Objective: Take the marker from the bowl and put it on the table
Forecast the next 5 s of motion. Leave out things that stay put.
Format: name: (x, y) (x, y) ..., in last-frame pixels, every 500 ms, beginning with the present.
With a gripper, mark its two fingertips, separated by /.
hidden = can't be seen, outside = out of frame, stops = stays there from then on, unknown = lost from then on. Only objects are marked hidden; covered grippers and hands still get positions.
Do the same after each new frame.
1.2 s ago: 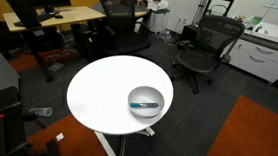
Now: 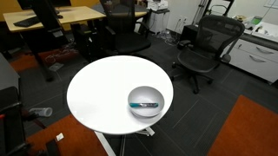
teal marker: (144, 105) (144, 105) (144, 105) (144, 105) (144, 105) (144, 105) (144, 105) (144, 105) (144, 105) (142, 94) (140, 81)
gripper: (66, 43)/(61, 32) (103, 63)/(97, 48) (125, 83)/(120, 67) (141, 97)/(137, 81) (148, 105)/(145, 89) (149, 110)/(147, 94) (150, 113)/(148, 97) (151, 113)/(150, 102) (151, 110)/(150, 107) (153, 102)/(152, 99) (151, 84)/(150, 82)

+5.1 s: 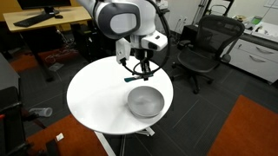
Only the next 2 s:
teal marker: (139, 78) (124, 68) (115, 67) (113, 72) (113, 77)
gripper: (147, 80)/(146, 78) (131, 71)/(131, 68) (122, 69)/(122, 67) (118, 76)/(119, 73) (119, 81)/(119, 78)

